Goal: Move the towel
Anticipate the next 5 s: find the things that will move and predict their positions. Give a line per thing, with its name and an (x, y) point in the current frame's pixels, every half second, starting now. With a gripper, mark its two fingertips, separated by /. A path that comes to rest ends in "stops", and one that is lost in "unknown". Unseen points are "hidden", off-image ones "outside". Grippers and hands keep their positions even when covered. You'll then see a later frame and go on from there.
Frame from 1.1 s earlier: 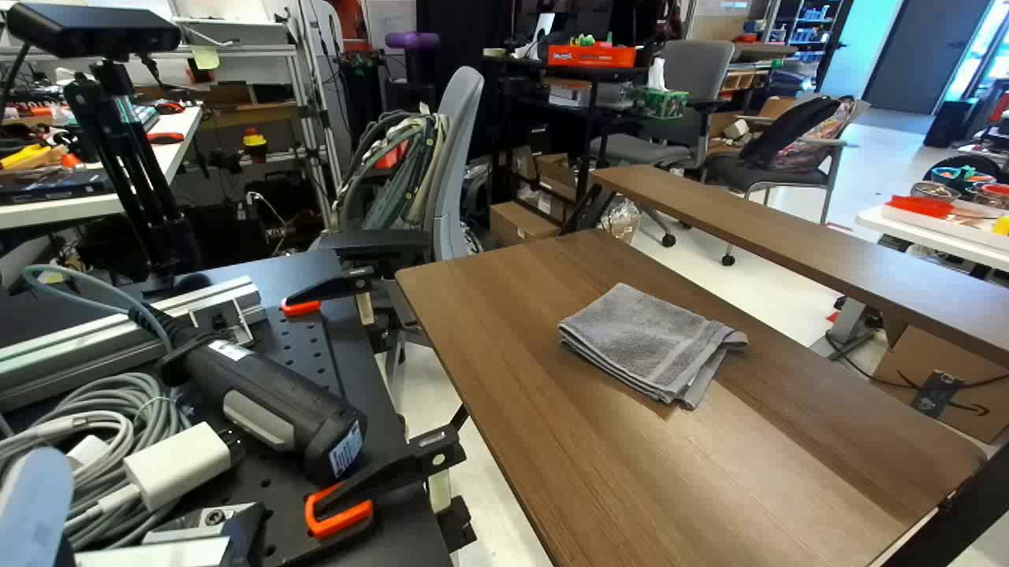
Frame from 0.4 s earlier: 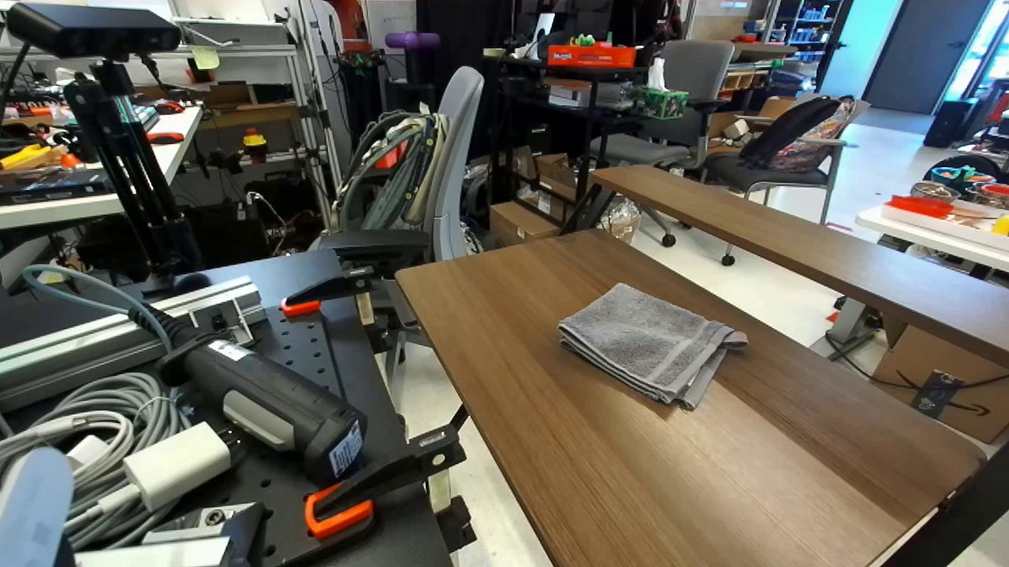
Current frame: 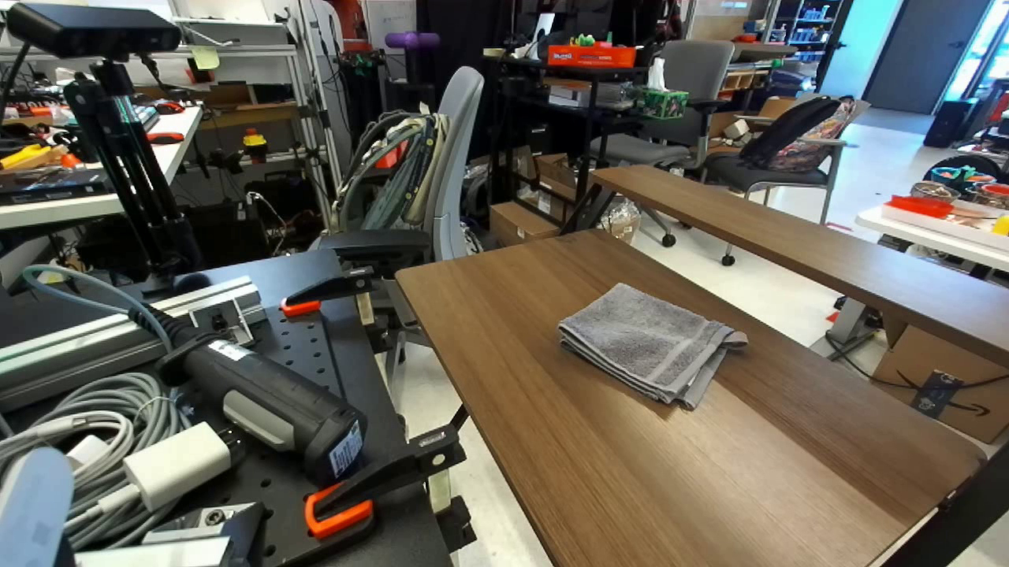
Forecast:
gripper: outside outside outside outside (649, 151)/(568, 142) (662, 258)/(592, 235) (662, 320)/(599, 292) (665, 322)/(602, 294) (657, 338)/(595, 309) (669, 349)/(609, 323) (671, 346)/(613, 321)

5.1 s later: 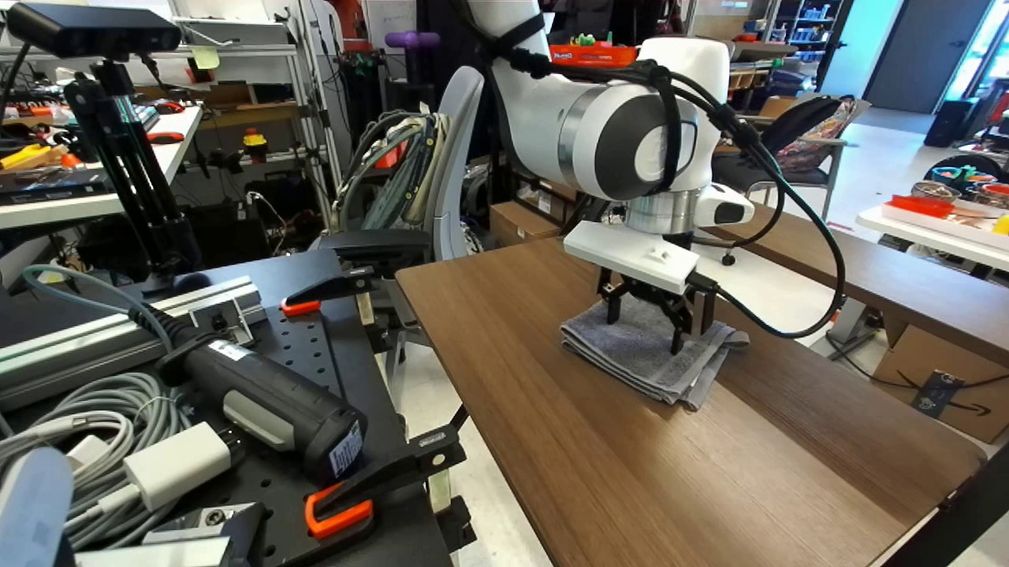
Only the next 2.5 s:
folded gray towel: (653, 346) (678, 368) (692, 392) (704, 417) (697, 454) (691, 476)
gripper: (673, 349)/(615, 324) (695, 372)/(632, 343) (717, 421)/(649, 387) (726, 439)/(651, 404) (718, 484)/(635, 442) (705, 497)/(619, 451)

